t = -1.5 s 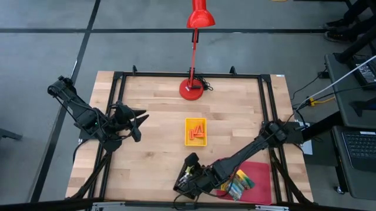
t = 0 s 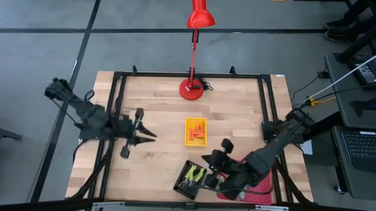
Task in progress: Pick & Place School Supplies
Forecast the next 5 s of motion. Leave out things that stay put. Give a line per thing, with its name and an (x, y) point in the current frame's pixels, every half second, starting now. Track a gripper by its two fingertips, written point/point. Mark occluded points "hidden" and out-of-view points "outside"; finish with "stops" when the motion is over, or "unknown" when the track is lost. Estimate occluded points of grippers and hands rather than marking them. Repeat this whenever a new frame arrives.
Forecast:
robot's left gripper: (157, 137)/(156, 141) (145, 113)/(145, 114) (147, 113)/(147, 114) (147, 105)/(147, 105) stops
robot's right gripper: (201, 156)/(202, 156) (203, 158)/(203, 158) (202, 156)/(202, 156) (192, 162)/(192, 162) (193, 155)/(193, 155) (190, 162)/(190, 162) (185, 157)/(185, 157) (189, 164)/(189, 164) (198, 173)/(198, 173) (199, 171)/(199, 171) (197, 165)/(197, 165)

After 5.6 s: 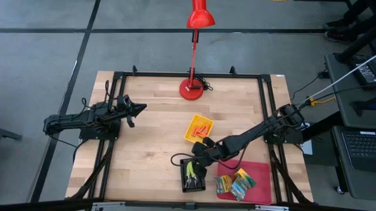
robot's right gripper: (193, 159)/(193, 159) (198, 164)/(198, 164) (194, 154)/(194, 154) (198, 158)/(198, 158) (198, 146)/(198, 146) (190, 134)/(190, 134) (188, 137)/(188, 137) (189, 144)/(189, 144) (184, 149)/(184, 149) (188, 144)/(188, 144) (213, 136)/(213, 136)

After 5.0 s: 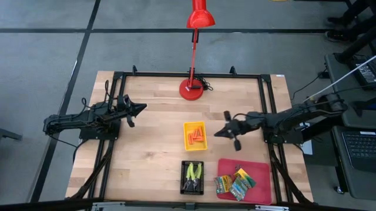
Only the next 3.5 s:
robot's right gripper: (213, 136)/(213, 136) (227, 133)/(227, 133) (235, 134)/(235, 134) (237, 119)/(237, 117) stops

